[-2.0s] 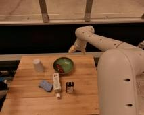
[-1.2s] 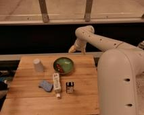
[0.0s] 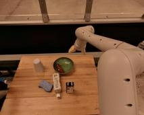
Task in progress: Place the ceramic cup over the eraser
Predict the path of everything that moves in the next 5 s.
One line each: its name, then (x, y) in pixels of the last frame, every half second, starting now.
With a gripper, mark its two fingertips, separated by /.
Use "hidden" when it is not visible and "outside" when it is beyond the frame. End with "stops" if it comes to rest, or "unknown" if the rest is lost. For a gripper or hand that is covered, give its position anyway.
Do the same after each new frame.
robot's right gripper: (70, 54)/(83, 55) (67, 53)/(81, 53) (54, 51)/(67, 49) (46, 54)/(59, 50) (44, 55)/(58, 50) (41, 57)/(54, 51) (37, 59)/(49, 53) (33, 63)/(44, 55) (32, 63)/(43, 55) (29, 63)/(40, 55) (29, 65)/(39, 56)

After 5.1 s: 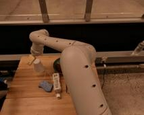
white cup: (38, 66) (39, 66) (39, 67) (39, 67) (39, 66) (40, 65) (41, 64) (48, 61) (57, 59) (63, 57) (66, 58)
robot's right gripper: (30, 65)/(40, 56) (31, 67)/(40, 58) (32, 68)/(41, 60) (32, 68)/(41, 61) (34, 67)/(38, 64) (36, 65)/(37, 65) (37, 61)/(38, 61) (46, 59)/(46, 58) (54, 55)/(55, 55) (61, 54)/(62, 53) (64, 55)/(65, 54)

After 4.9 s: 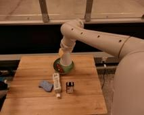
white cup: (66, 58) (66, 59) (67, 59) (73, 63) (75, 66) (73, 69) (72, 73) (71, 76) (71, 79) (69, 81) (70, 81)
robot's right gripper: (64, 55)/(65, 55) (64, 55)/(65, 54) (65, 55)/(65, 55) (72, 58)/(73, 58) (73, 62)/(74, 61) (72, 65)/(73, 64) (71, 69)/(71, 68) (70, 71)/(71, 71) (70, 74)/(70, 73) (68, 76)/(69, 75) (68, 76)/(69, 75)

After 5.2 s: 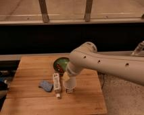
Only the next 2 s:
white cup: (70, 81) (71, 82) (70, 82) (70, 83) (70, 85)
robot's right gripper: (68, 76)/(69, 75) (69, 77)/(70, 76) (66, 79)/(73, 73) (63, 82)/(76, 71) (63, 82)/(76, 70)

